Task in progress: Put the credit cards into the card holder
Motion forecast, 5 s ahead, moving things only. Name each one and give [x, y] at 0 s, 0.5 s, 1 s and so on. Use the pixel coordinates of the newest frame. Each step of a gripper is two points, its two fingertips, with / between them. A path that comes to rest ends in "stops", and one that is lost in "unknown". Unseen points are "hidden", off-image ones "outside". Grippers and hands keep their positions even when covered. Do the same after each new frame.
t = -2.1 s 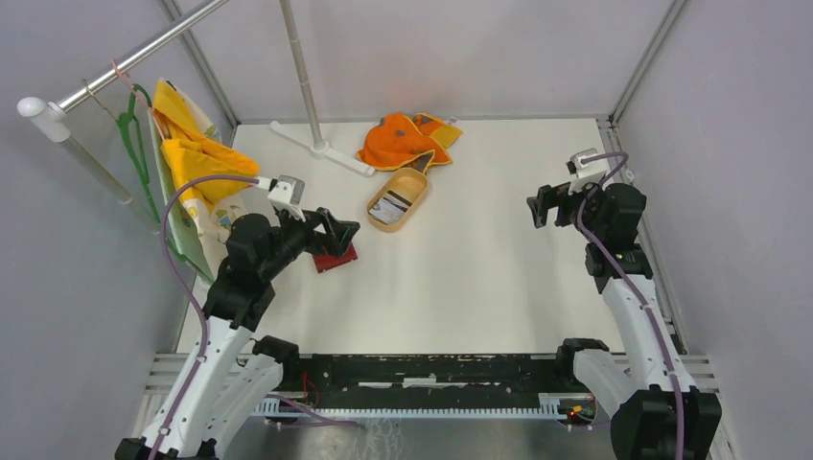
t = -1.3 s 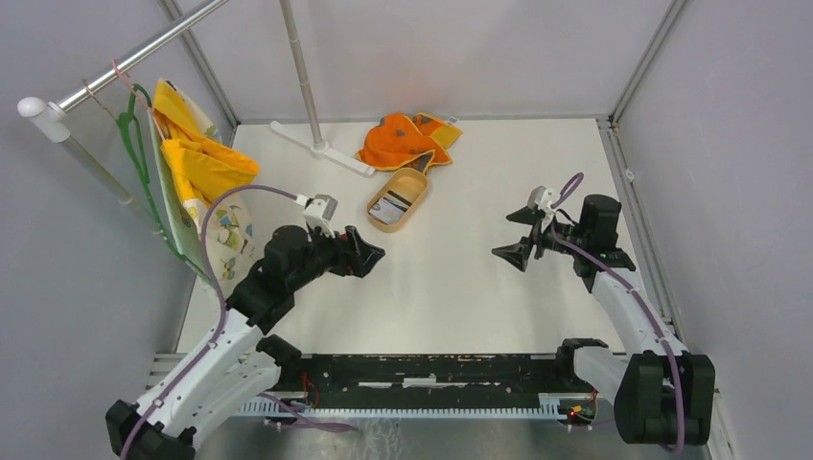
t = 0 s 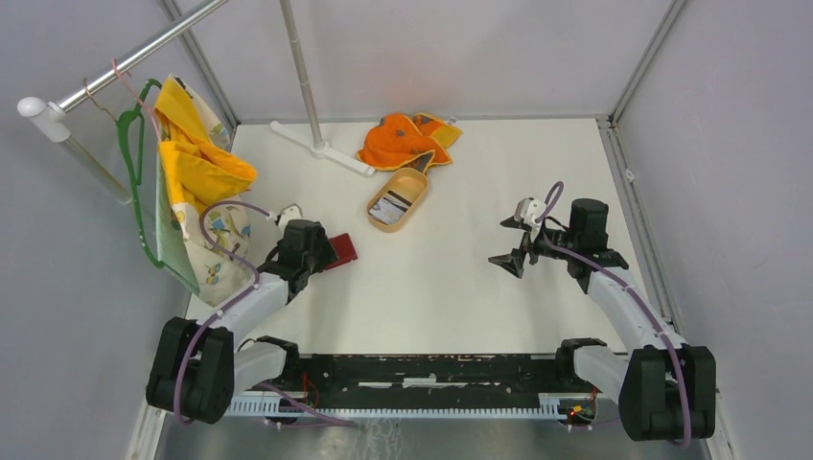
red card holder: [337, 252] [347, 251] [395, 274] [446, 296] [463, 306] [467, 310] [467, 310] [465, 308] [462, 306] [463, 306] [466, 300]
robot's left gripper: [313, 260]/[332, 250] [328, 256]/[328, 256] [378, 268]/[378, 268] [437, 289]/[437, 289] [451, 296]/[451, 296] [452, 298]/[452, 298] [451, 298]/[451, 298] [446, 291]/[446, 291] stops
robot's right gripper: [489, 258]/[500, 224] [488, 259]/[499, 225] [479, 285]/[479, 247] [469, 307]/[462, 286] [470, 311]/[462, 295] [470, 309]/[463, 296] [470, 307]/[466, 299] [467, 295]/[467, 295] [473, 311]/[464, 294] [468, 303]/[468, 303] [474, 285]/[474, 285]

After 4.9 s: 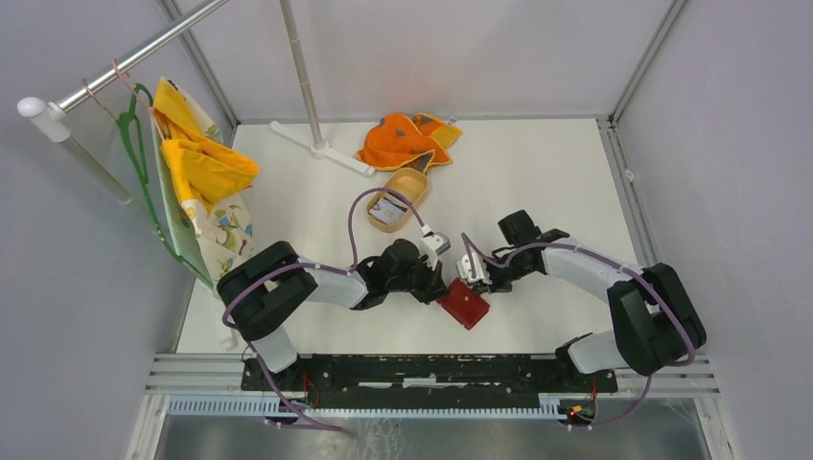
red card holder: [464, 304] [471, 291] [469, 291] [470, 289] [474, 280] [474, 282] [475, 283] [482, 278] [479, 281] stops
robot's left gripper: [448, 291]/[448, 291] [437, 269]/[452, 277] [417, 269]/[437, 272] [412, 277]/[431, 277] [422, 285]/[440, 286] [434, 283]/[453, 282] [445, 294]/[446, 294] [439, 286]/[439, 286] [435, 276]/[454, 278] stops
robot's right gripper: [473, 291]/[473, 291] [474, 273]/[474, 273] [468, 275]/[468, 275] [468, 266]/[468, 266] [472, 256]/[472, 256] [471, 257]/[471, 257] [474, 253]/[474, 253] [486, 254]/[486, 254] [476, 260]/[476, 260] [470, 261]/[470, 261] [473, 252]/[473, 252]

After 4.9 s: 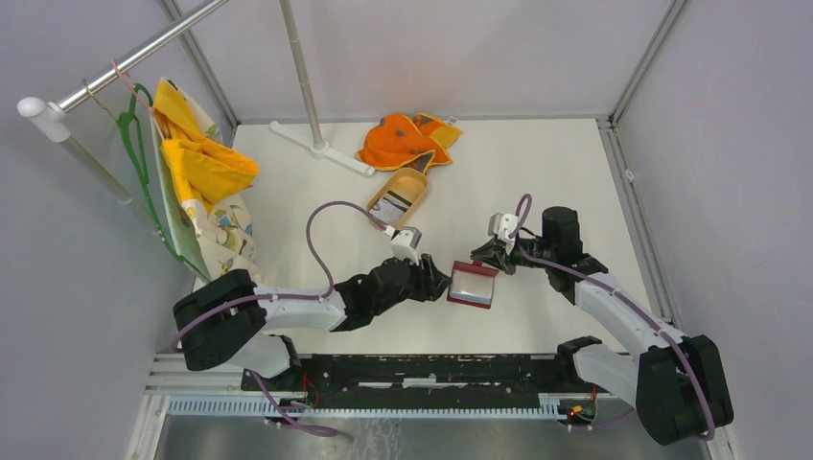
robot's left gripper: [437, 276]/[450, 278] [436, 268]/[455, 275] [444, 257]/[462, 264] [479, 262]/[489, 266] [483, 259]/[493, 262] [468, 243]/[478, 246] [456, 286]/[461, 287] [464, 288]/[465, 289] [478, 281]/[481, 281] [492, 266]/[496, 266] [494, 262]/[499, 263]
robot's right gripper: [471, 253]/[471, 253] [484, 249]/[486, 245] [493, 250]/[499, 240] [501, 248]/[512, 233] [496, 250]/[499, 243] [498, 266]/[498, 265] [496, 268]/[497, 265] [497, 268]/[497, 266] [496, 269]/[497, 266] [498, 265]/[501, 258] [505, 257]/[507, 250]

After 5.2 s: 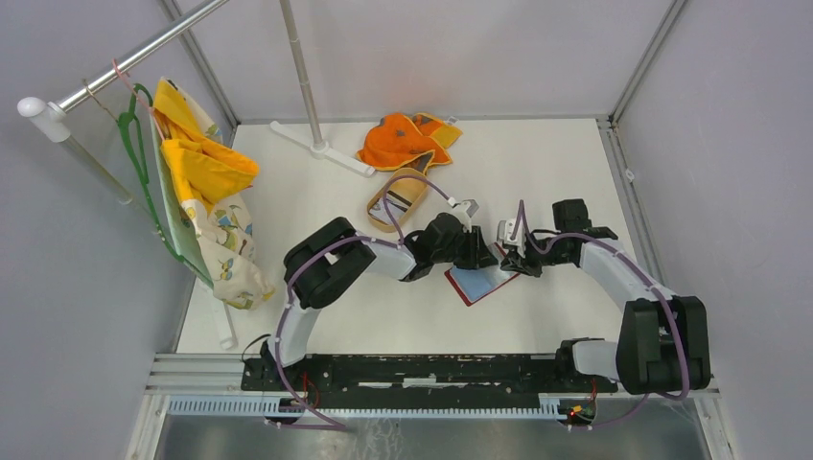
tan oval tray with cards: [398, 200] [398, 200] [398, 200] [398, 200] [398, 200] [398, 200] [398, 200] [398, 200] [417, 225] [437, 250] [439, 252]
robot's left gripper: [491, 261]/[496, 262] [484, 259]/[490, 260] [452, 260]/[458, 262] [396, 249]/[413, 254] [375, 257]/[396, 260] [366, 230]/[389, 225] [358, 217]/[379, 211] [364, 209]/[370, 209] [372, 223]/[372, 223] [403, 255]/[403, 255] [405, 257]/[405, 257]
robot's right gripper: [501, 266]/[501, 264] [510, 265]/[511, 264] [501, 264]/[502, 259] [494, 292]/[491, 279] [489, 295]/[487, 285] [490, 295]/[487, 285] [490, 295]/[487, 285] [490, 296]/[487, 285] [489, 294]/[486, 284] [468, 268]/[469, 252] [444, 247]/[453, 234]

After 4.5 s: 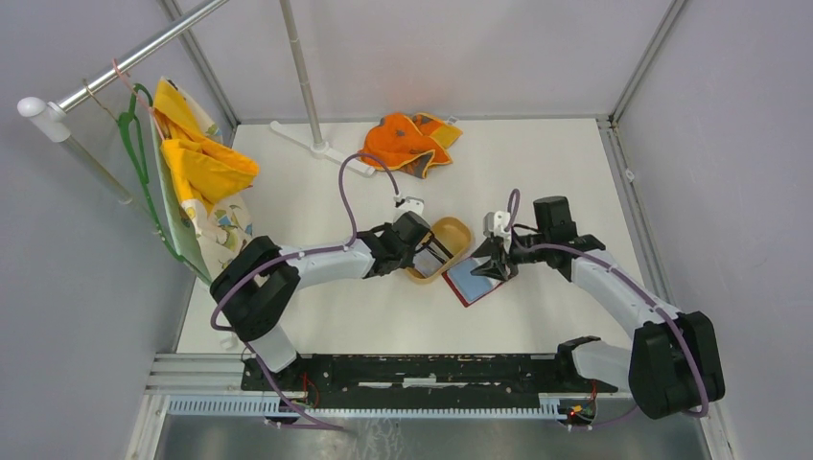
robot's right gripper: [471, 272]/[471, 256] [445, 246]/[453, 233] [440, 247]/[457, 236] [437, 249]/[453, 239] [439, 252]/[449, 245] [436, 246]/[443, 243] [439, 250]/[447, 246] [441, 251]/[451, 243] [445, 250]/[456, 237] [437, 254]/[447, 242] [435, 257]/[441, 248]

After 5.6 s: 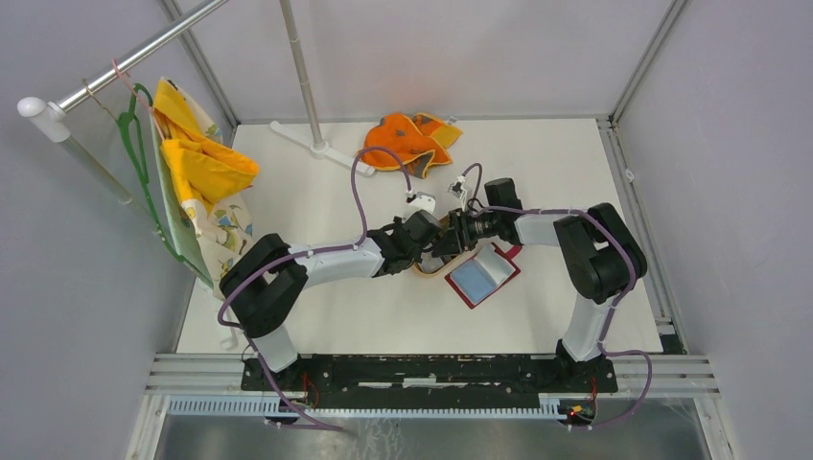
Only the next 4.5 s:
robot's right gripper: [432, 254]/[436, 251] [430, 253]/[434, 251] [423, 259]/[425, 258] [426, 262]/[431, 257] [446, 244]/[457, 231] [447, 249]/[457, 236] [440, 249]/[444, 243] [438, 259]/[442, 255] [438, 257]/[438, 257] [445, 251]/[445, 250]

